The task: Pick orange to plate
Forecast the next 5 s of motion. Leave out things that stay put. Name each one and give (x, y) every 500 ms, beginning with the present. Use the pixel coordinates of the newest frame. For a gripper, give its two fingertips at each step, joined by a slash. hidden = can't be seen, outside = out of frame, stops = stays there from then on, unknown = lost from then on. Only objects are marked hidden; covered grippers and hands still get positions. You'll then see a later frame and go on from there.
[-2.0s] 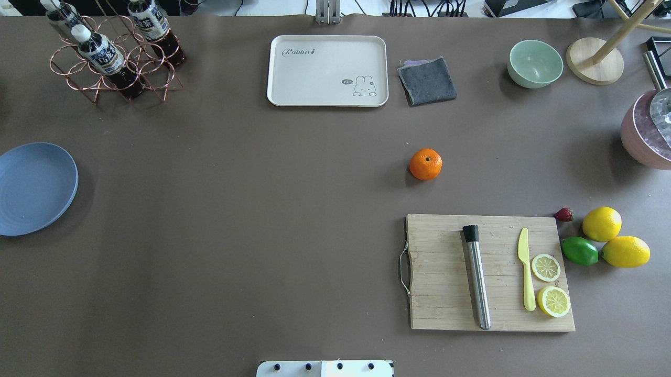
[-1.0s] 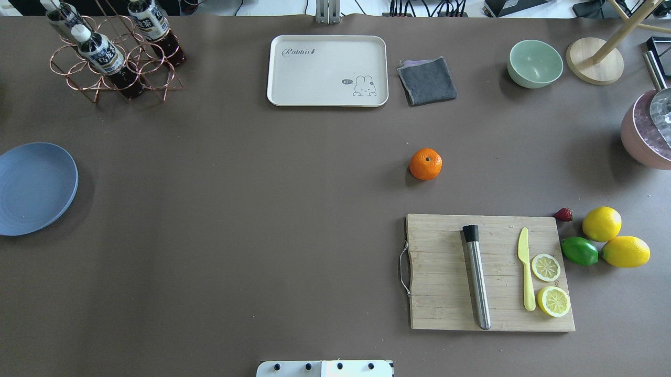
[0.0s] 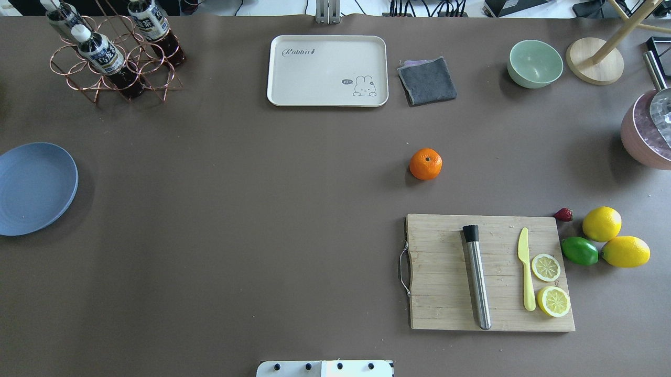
blue plate: (27, 188) (27, 188) (27, 188) (27, 188) (27, 188) (27, 188) (27, 188) (27, 188) (31, 188) (35, 188) (101, 169)
robot's left gripper: outside outside outside outside outside outside outside outside outside outside/(4, 191) (33, 166)/(35, 165)

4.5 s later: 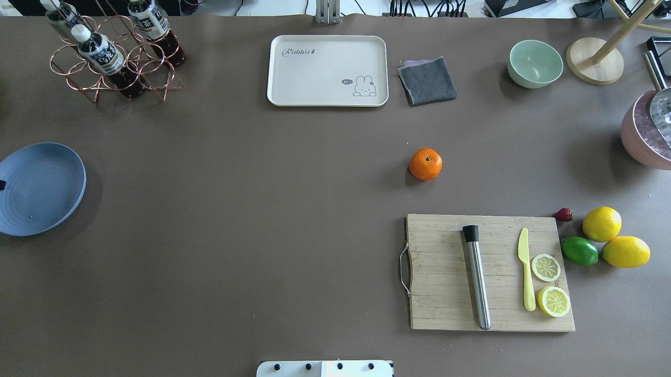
blue plate: (35, 188) (101, 169) (170, 153) (259, 177) (314, 195) (323, 204) stops
orange: (426, 164) (426, 164) (426, 164) (426, 164) (426, 164) (424, 164) (418, 163) (395, 161) (348, 184) (330, 206) (327, 206)
robot's left gripper: outside/(4, 191) (33, 166)/(35, 165) (121, 163)/(123, 162) (222, 193)/(224, 192) (273, 215)/(274, 214) (279, 221)/(280, 220) (279, 222)/(285, 219) (266, 225)/(297, 210) (243, 212)/(277, 196) (236, 209)/(270, 194) (238, 208)/(272, 193)
robot's right gripper: outside outside (552, 136)/(588, 127) (446, 168)/(485, 161) (415, 179)/(452, 173) (404, 172)/(439, 165) (403, 169)/(434, 163) (380, 161)/(409, 158) (324, 193)/(355, 193) (313, 210)/(343, 209) (306, 206)/(344, 205)

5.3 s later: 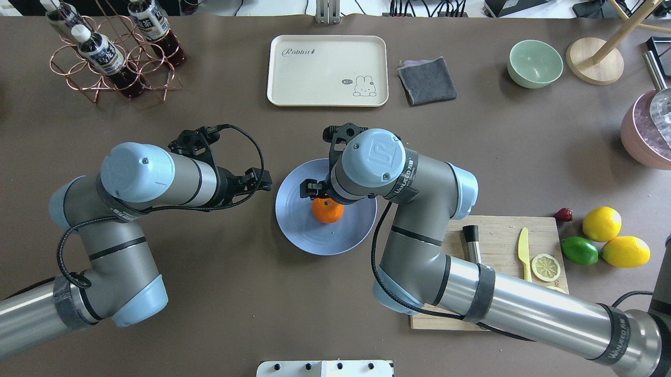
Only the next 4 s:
robot's left gripper: (221, 193)/(256, 179) (139, 147)/(177, 140) outside/(34, 126) outside outside outside outside outside outside
robot's right gripper: (327, 184)/(367, 184) (441, 156)/(480, 153) (599, 141)/(633, 130) outside outside outside outside stops

